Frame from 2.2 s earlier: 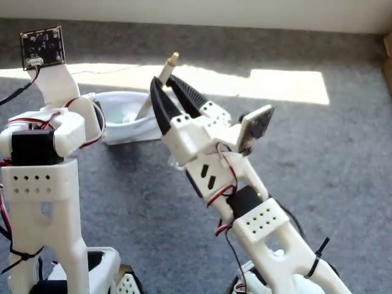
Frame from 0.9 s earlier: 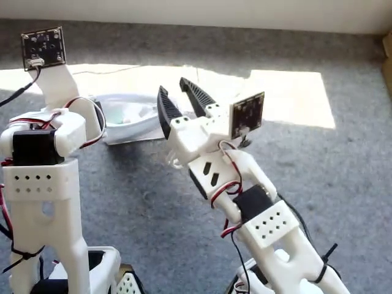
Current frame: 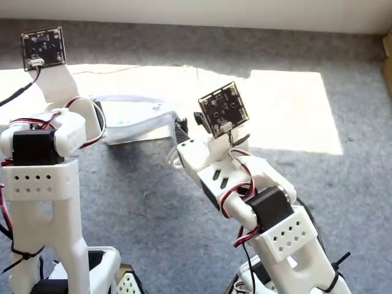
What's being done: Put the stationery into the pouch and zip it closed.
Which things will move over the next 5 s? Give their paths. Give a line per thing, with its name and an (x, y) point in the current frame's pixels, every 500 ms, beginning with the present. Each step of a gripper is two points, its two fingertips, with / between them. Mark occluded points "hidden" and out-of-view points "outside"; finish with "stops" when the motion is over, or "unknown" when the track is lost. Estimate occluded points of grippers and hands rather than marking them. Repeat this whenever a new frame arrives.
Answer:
translucent zipper pouch: (134, 119) (134, 119) (134, 119) (144, 121) (157, 123) (173, 128) (192, 134) (213, 140) (232, 144) (235, 142) (236, 142)
green and white glue stick: (121, 116) (121, 116) (121, 116) hidden hidden hidden hidden hidden hidden (231, 132) (231, 132)
left gripper: (93, 111)/(98, 113) (93, 111)/(98, 113) (93, 111)/(98, 113) (105, 111)/(110, 112) (119, 110)/(124, 112) (154, 115)/(158, 118) (202, 124)/(206, 127) (232, 131)/(240, 141) (229, 135)/(244, 160) (194, 136)/(211, 167) (192, 148)/(207, 180)
right gripper: (177, 118)/(196, 113) (168, 122)/(186, 113) (170, 121)/(185, 114) (179, 138)/(193, 131) (189, 159)/(203, 153) (197, 173)/(211, 167) (202, 184)/(216, 177) (205, 189)/(221, 183) (208, 187)/(226, 180) (218, 178)/(236, 173) (221, 176)/(238, 171)

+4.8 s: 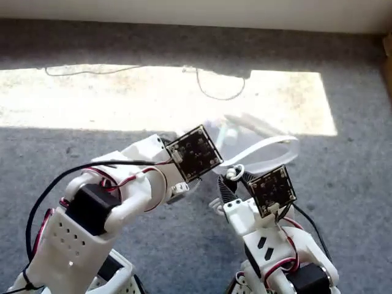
translucent zipper pouch: (236, 142) (236, 142) (236, 142) (236, 142) (234, 138) (233, 136) (233, 135) (231, 134) (226, 135) (222, 136) (219, 137)
beige pen: (255, 127) (255, 127) (255, 127) (255, 127) (254, 122) (253, 117) (253, 114) (251, 115) (248, 116) (244, 118) (239, 119)
green and white glue stick: (231, 132) (231, 132) (231, 132) (231, 132) (230, 130) (229, 128) (229, 126) (226, 126) (221, 129) (216, 131) (213, 132)
left gripper: (185, 144)/(202, 178) (202, 154)/(214, 183) (209, 148)/(223, 178) (214, 149)/(221, 176) (215, 151)/(216, 169) (216, 152)/(215, 163) (217, 151)/(218, 161) (216, 150)/(217, 160) (215, 151)/(217, 160) (214, 152)/(216, 160) (214, 153)/(219, 163)
right gripper: (221, 176)/(238, 171) (221, 176)/(238, 171) (221, 176)/(238, 171) (221, 176)/(238, 171) (221, 176)/(238, 171) (227, 168)/(244, 164) (243, 152)/(258, 149) (254, 144)/(270, 142) (260, 141)/(277, 139) (266, 138)/(283, 136) (262, 141)/(279, 138)

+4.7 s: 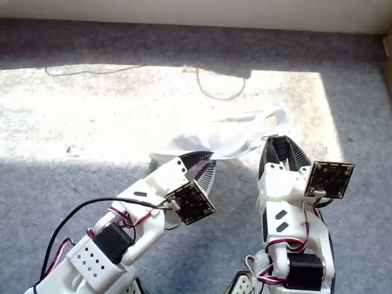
translucent zipper pouch: (220, 136) (218, 137) (216, 138) (214, 140) (214, 140) (214, 140) (213, 139) (212, 138) (211, 137) (210, 137) (214, 139)
beige pen: (243, 118) (237, 119) (231, 120) (225, 121) (225, 121) (225, 121) (225, 120) (228, 119) (227, 119) stops
green and white glue stick: (214, 132) (212, 133) (209, 134) (206, 135) (206, 135) (206, 135) (206, 135) (204, 136) stops
left gripper: (214, 153)/(216, 160) (215, 153)/(221, 165) (215, 153)/(226, 169) (216, 153)/(232, 174) (219, 155)/(228, 170) (221, 156)/(225, 166) (220, 154)/(224, 164) (218, 152)/(222, 161) (219, 150)/(223, 160) (218, 149)/(223, 159) (211, 149)/(214, 158)
right gripper: (269, 137)/(285, 135) (258, 144)/(274, 140) (247, 150)/(263, 146) (236, 157)/(252, 151) (241, 154)/(257, 149) (246, 150)/(262, 147) (252, 143)/(268, 139) (252, 137)/(269, 132) (255, 133)/(272, 127) (257, 131)/(275, 125) (265, 131)/(283, 126)

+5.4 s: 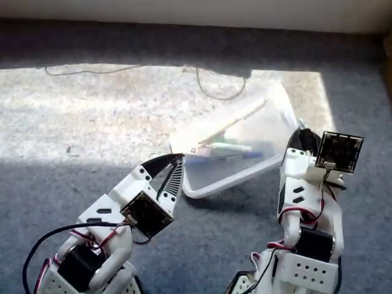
translucent zipper pouch: (233, 142) (224, 143) (211, 141) (199, 140) (199, 138) (205, 137) (199, 140) (188, 149) (185, 152) stops
beige pen: (232, 123) (218, 148) hidden hidden hidden hidden hidden (177, 155) (173, 156) stops
green and white glue stick: (218, 138) (208, 139) hidden hidden hidden hidden hidden (180, 141) (178, 141) stops
left gripper: (183, 154)/(184, 157) (181, 153)/(195, 163) (180, 152)/(198, 167) (178, 151)/(202, 172) (186, 147)/(206, 169) (190, 144)/(200, 160) (193, 148)/(198, 161) (193, 159)/(196, 173) (188, 163)/(190, 178) stops
right gripper: (296, 130)/(309, 129) (263, 136)/(277, 134) (235, 144)/(250, 138) (207, 153)/(222, 143) (202, 160)/(217, 150) (198, 171)/(213, 160) (203, 172)/(218, 162) (220, 161)/(235, 152) (231, 147)/(245, 140) (239, 136)/(253, 130) (246, 126)/(260, 122)

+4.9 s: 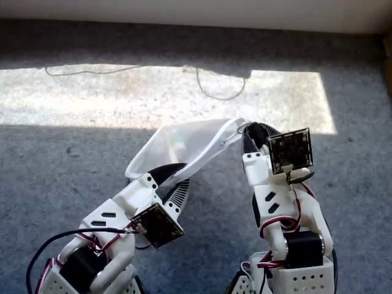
translucent zipper pouch: (184, 150) (184, 151) (183, 152) (182, 152) (180, 152) (178, 151) (178, 149) (181, 158) (182, 180) (183, 190) (183, 190)
beige pen: (171, 155) (171, 155) (170, 156) (169, 156) (167, 155) (165, 155) (165, 153) (165, 156) (172, 172) (175, 180) (175, 180)
green and white glue stick: (177, 139) (176, 139) (175, 139) (174, 138) (172, 138) (170, 137) (170, 135) (171, 140) (177, 161) (180, 170) (180, 170)
left gripper: (187, 164)/(190, 178) (186, 165)/(189, 180) (185, 166)/(188, 181) (184, 167)/(186, 182) (182, 167)/(185, 181) (180, 166)/(183, 180) (180, 165)/(184, 177) (172, 168)/(196, 189) (160, 171)/(192, 195) (134, 166)/(170, 185) (108, 165)/(126, 171)
right gripper: (246, 127)/(260, 123) (250, 125)/(263, 120) (253, 122)/(266, 118) (256, 123)/(271, 118) (255, 132)/(283, 126) (254, 141)/(296, 134) (238, 157)/(278, 141) (239, 171)/(252, 164) (242, 190)/(249, 184) (240, 204)/(247, 196) (247, 199)/(254, 194)

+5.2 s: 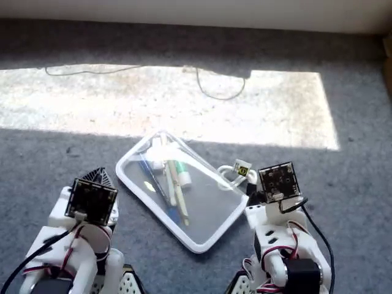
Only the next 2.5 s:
left gripper: (101, 167)/(105, 168) (116, 173)/(120, 175) (127, 178)/(132, 180) stops
right gripper: (252, 194)/(260, 190) (254, 189)/(262, 186) (255, 185)/(263, 182) (255, 184)/(263, 182) (264, 184)/(271, 182) (269, 184)/(277, 183)

